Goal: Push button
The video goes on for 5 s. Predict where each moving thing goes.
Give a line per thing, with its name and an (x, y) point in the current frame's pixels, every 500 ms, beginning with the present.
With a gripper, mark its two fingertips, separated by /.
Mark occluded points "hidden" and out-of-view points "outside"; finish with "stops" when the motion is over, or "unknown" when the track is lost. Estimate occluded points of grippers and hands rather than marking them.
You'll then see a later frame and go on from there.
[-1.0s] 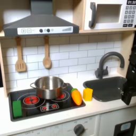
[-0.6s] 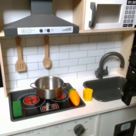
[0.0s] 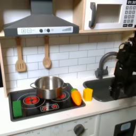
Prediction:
gripper: (115, 97)/(126, 94) (107, 91)/(110, 90) (96, 81)/(96, 81) (87, 72)/(87, 72) (78, 65)/(78, 65) (71, 59)/(71, 59) (65, 52)/(65, 52) (61, 48)/(61, 48) (59, 42)/(59, 42) (55, 37)/(55, 37) (52, 34)/(52, 34)

